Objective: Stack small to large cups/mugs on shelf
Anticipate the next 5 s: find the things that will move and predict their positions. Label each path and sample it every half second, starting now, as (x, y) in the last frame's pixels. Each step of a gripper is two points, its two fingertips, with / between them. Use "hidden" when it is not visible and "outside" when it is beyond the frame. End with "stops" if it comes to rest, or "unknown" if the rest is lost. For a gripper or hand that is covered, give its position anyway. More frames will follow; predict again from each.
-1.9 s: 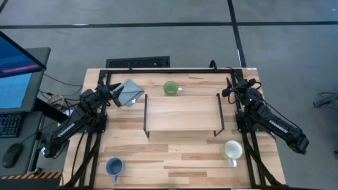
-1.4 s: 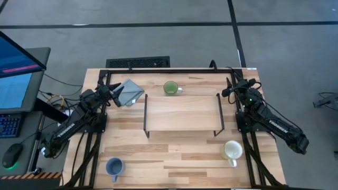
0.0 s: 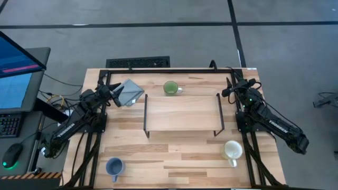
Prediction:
robot's right gripper: (226, 78)/(235, 74) (226, 78)/(235, 74) (226, 78)/(235, 74) (226, 78)/(235, 74) (228, 75)/(236, 73) (234, 73)/(241, 68) (227, 74)/(234, 67) (230, 80)/(237, 75) (225, 99)/(232, 93) (226, 116)/(231, 110) (234, 145)/(242, 140)

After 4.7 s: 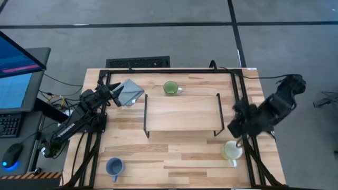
robot's right gripper: (228, 128)/(234, 123) (238, 152)/(247, 147) (237, 159)/(246, 154) (232, 158)/(242, 153) (236, 164)/(246, 161) (231, 167)/(241, 164) (230, 164)/(240, 162) (229, 164)/(239, 162) (230, 161)/(238, 159) (233, 161)/(235, 160) (232, 163)/(235, 162)

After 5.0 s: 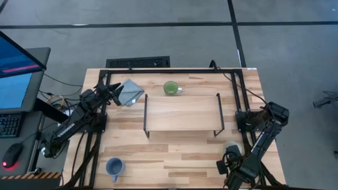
pale yellow mug with white interior: (231, 151) (231, 151) (225, 149) (215, 144) (211, 139) (207, 130) (203, 119) (199, 107) (199, 105) stops
robot's right gripper: (232, 163)/(235, 162) (234, 163)/(236, 162) (229, 162)/(232, 161) (218, 155)/(220, 154) (215, 149)/(217, 147) (214, 141)/(216, 140) (209, 128)/(210, 126) (205, 117)/(207, 115) (205, 115)/(207, 114) (207, 117)/(209, 116) (207, 117)/(210, 116)

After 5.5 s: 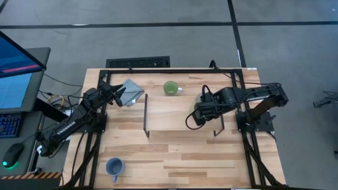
robot's right gripper: (206, 115)/(208, 114) (205, 114)/(208, 113) (206, 114)/(208, 113) (206, 114)/(208, 113) (206, 114)/(209, 113) (206, 114)/(209, 113) (206, 114)/(208, 113) (205, 114)/(208, 113) (204, 114)/(207, 113) (201, 115)/(206, 113) (199, 117)/(205, 116)

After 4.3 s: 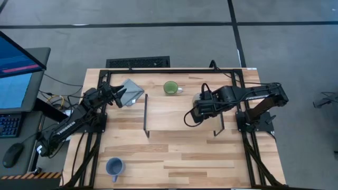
robot's right gripper: (203, 115)/(207, 113) (199, 116)/(205, 115) (200, 120)/(206, 119) (199, 122)/(205, 120) (203, 121)/(209, 120) (203, 121)/(209, 119) (202, 118)/(208, 116) (199, 119)/(204, 117) (197, 119)/(203, 117) (201, 118)/(206, 115) (201, 108)/(205, 103)

